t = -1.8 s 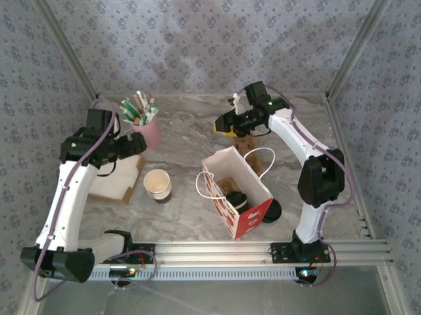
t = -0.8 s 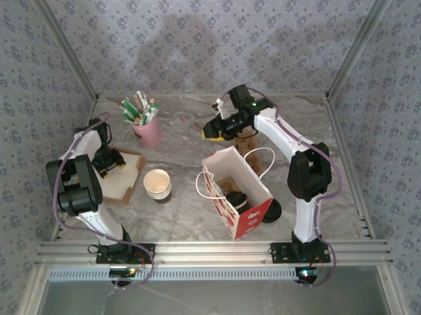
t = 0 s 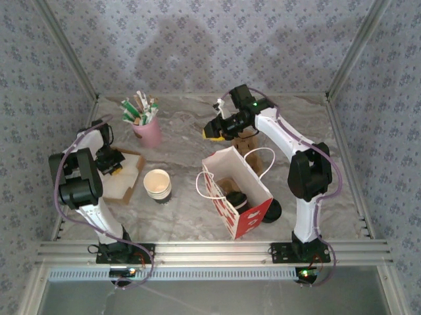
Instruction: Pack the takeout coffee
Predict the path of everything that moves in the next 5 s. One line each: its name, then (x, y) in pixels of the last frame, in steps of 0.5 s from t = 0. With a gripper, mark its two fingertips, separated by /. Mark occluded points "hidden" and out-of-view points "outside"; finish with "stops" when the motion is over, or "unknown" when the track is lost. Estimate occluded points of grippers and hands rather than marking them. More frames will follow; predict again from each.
white paper napkin: (112, 174) (112, 174) (112, 174) (112, 174) (112, 173) (110, 170) (101, 152) (111, 128) (160, 105) (206, 106) (220, 112)
robot's left gripper: (116, 172)/(117, 172) (112, 174)/(119, 169) (117, 175)/(120, 174) (115, 173)/(118, 172) (114, 173)/(117, 172) (113, 170)/(113, 170) (101, 154)/(101, 154) (107, 130)/(107, 130) (157, 105)/(157, 105) (205, 109)/(205, 109) (218, 115)/(218, 115)
robot's right gripper: (204, 137)/(211, 139) (204, 138)/(211, 139) (204, 138)/(212, 139) (204, 138)/(212, 139) (205, 138)/(212, 140) (205, 138)/(212, 140) (205, 134)/(213, 135) (211, 120)/(219, 121) (215, 106)/(222, 105) (213, 97)/(217, 99) (217, 92)/(222, 97)

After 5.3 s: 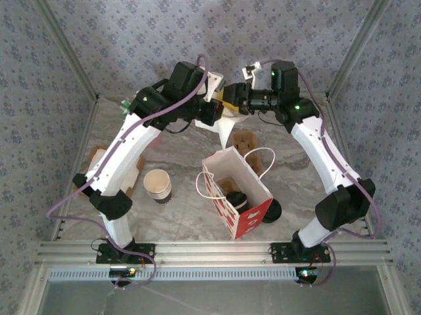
white paper napkin: (222, 116) (224, 111) (223, 113) (222, 115) (224, 122) (239, 156) (237, 173) (230, 179) (229, 184) (230, 187) (230, 189)
robot's left gripper: (220, 111)/(220, 111) (222, 105)/(222, 105) (223, 104)/(223, 104) (223, 97)/(223, 97) (214, 103)/(223, 98) (175, 111)/(194, 107) (166, 142)/(188, 137) (170, 148)/(191, 143) (174, 150)/(194, 146) (176, 150)/(195, 146) (178, 152)/(196, 147)
robot's right gripper: (217, 96)/(222, 101) (223, 96)/(226, 99) (222, 106)/(225, 106) (219, 115)/(223, 114) (223, 121)/(224, 121) (241, 155)/(241, 155) (235, 173)/(236, 173) (223, 180)/(224, 180) (222, 184)/(224, 184) (226, 188)/(227, 188) (233, 193)/(234, 193)

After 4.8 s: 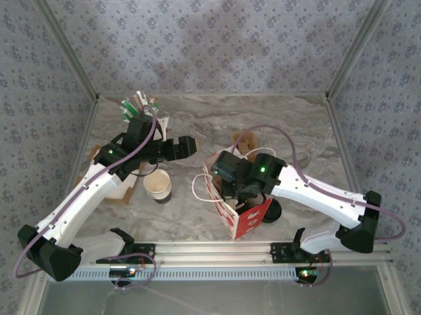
white paper napkin: (230, 189) (230, 190) (230, 188) (230, 186) (229, 184) (229, 184) (229, 184) (230, 180) stops
robot's left gripper: (176, 151)/(195, 146) (180, 154)/(199, 150) (180, 154)/(199, 150) (175, 152)/(195, 147) (156, 150)/(176, 145) (157, 173)/(168, 170) (189, 189)/(196, 188) (205, 180)/(211, 179) (208, 166)/(214, 165) (196, 158)/(206, 155) (138, 158)/(162, 150)
robot's right gripper: (231, 191)/(232, 191) (234, 193)/(235, 193) (228, 190)/(236, 190) (223, 184)/(242, 184) (221, 179)/(248, 175) (258, 174)/(281, 167) (287, 189)/(306, 191) (276, 200)/(292, 204) (260, 200)/(274, 203) (266, 195)/(283, 199) (282, 171)/(308, 178)

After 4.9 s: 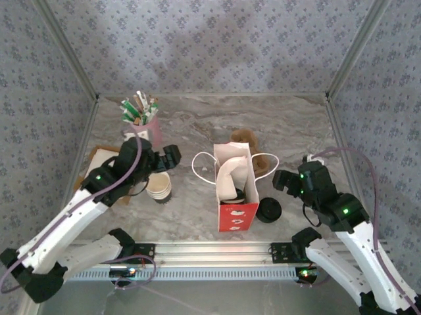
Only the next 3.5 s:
robot's left gripper: (152, 157)/(176, 150) (99, 177)/(122, 162) (103, 182)/(125, 171) (108, 171)/(130, 164) (111, 158)/(133, 152) (121, 153)/(144, 151) stops
robot's right gripper: (279, 175)/(305, 182) (286, 161)/(313, 166) (307, 160)/(329, 172) (302, 157)/(323, 168) (289, 152)/(312, 157) (287, 148)/(310, 151) stops

